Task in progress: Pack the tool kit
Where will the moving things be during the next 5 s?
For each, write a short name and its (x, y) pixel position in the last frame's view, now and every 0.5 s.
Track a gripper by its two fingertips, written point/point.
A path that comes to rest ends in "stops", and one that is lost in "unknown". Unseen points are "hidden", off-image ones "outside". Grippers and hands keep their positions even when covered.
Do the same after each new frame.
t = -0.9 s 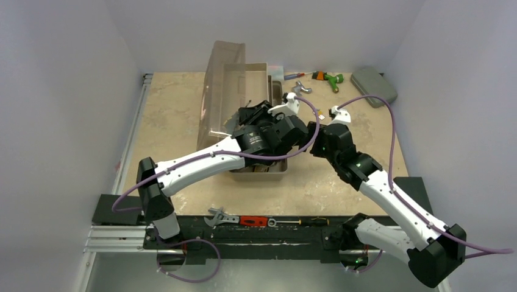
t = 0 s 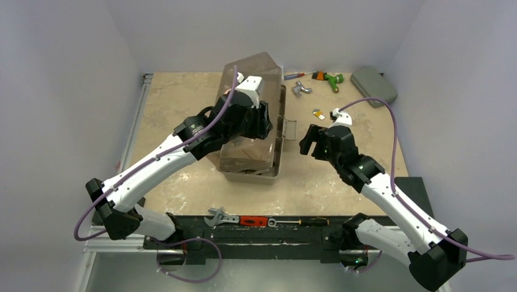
translucent brown toolbox with pink handle: (252, 119) (253, 120) (253, 121) (253, 121) (253, 121) (252, 121) (251, 120) (250, 119) (249, 119) (246, 118) (258, 130)
robot's left gripper: (262, 124)/(272, 126) (258, 127)/(270, 130) (215, 129)/(237, 126) (216, 123)/(236, 118) (228, 124)/(246, 118) (230, 119)/(246, 113) (229, 116)/(245, 110) (229, 114)/(245, 109) (230, 113)/(246, 108) (228, 107)/(243, 101) (238, 118)/(255, 111)
robot's right gripper: (301, 142)/(320, 145) (301, 142)/(319, 145) (307, 137)/(318, 145) (299, 143)/(303, 148) (283, 135)/(283, 135) (282, 132)/(282, 132) (282, 130)/(282, 130) (289, 130)/(289, 130) (283, 132)/(283, 132) (274, 132)/(274, 132) (293, 119)/(295, 119)

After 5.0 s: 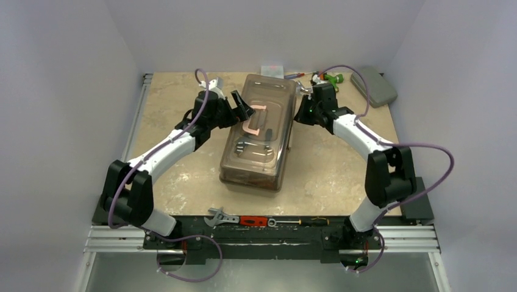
translucent brown toolbox with pink handle: (259, 131) (258, 137) (258, 138) (258, 138) (260, 128) (262, 114) (261, 110) stops
robot's left gripper: (238, 119)/(254, 112) (208, 131)/(228, 125) (209, 170)/(227, 171) (219, 200)/(235, 202) (235, 193)/(251, 192) (244, 173)/(261, 171) (222, 152)/(242, 152) (184, 152)/(210, 154) (157, 153)/(181, 147) (168, 143)/(191, 141) (168, 135)/(191, 133)
robot's right gripper: (294, 118)/(296, 118) (294, 120)/(314, 125) (290, 128)/(307, 131) (277, 133)/(295, 136) (276, 118)/(292, 122) (270, 92)/(285, 97) (287, 90)/(305, 93) (310, 133)/(332, 131) (333, 138)/(356, 142) (333, 134)/(355, 137) (330, 130)/(352, 132)

